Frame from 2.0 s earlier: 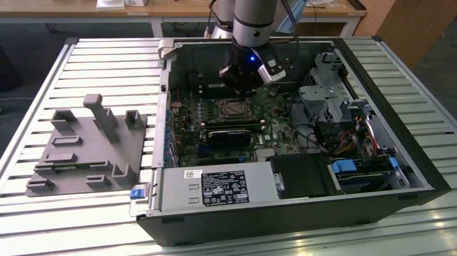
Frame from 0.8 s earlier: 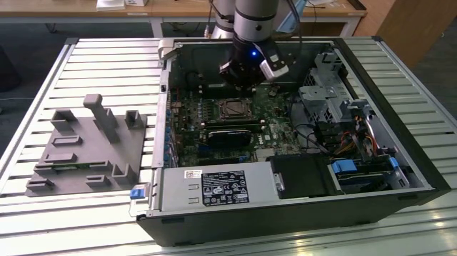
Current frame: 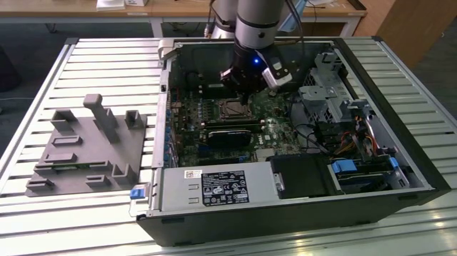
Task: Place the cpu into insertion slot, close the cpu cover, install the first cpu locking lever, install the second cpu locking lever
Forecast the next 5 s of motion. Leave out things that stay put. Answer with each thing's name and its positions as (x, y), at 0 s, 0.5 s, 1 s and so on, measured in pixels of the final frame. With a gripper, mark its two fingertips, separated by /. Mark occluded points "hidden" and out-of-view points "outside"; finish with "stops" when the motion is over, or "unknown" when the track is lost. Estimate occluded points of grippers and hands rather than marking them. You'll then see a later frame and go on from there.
gripper: (243, 107)/(243, 107) (242, 108)/(242, 108) (242, 112)/(242, 112) (243, 114)/(243, 114) (242, 112)/(242, 112) (243, 114)/(242, 114) (237, 115)/(237, 115) (232, 116)/(232, 116) (232, 118)/(232, 118) (231, 118)/(230, 118) (227, 119)/(227, 119)

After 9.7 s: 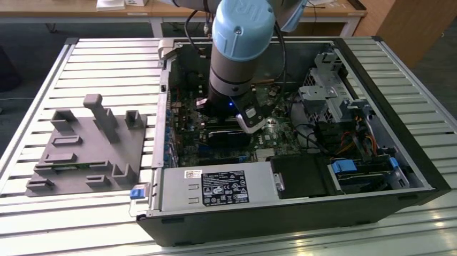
gripper: (221, 124)/(221, 124) (221, 124)/(221, 124) (221, 124)/(220, 124) (220, 123)/(219, 123) (218, 124)/(218, 124) (218, 124)/(218, 124) (218, 123)/(218, 123) (218, 120)/(218, 120) (218, 117)/(218, 117) (218, 114)/(218, 114) (218, 113)/(218, 113)

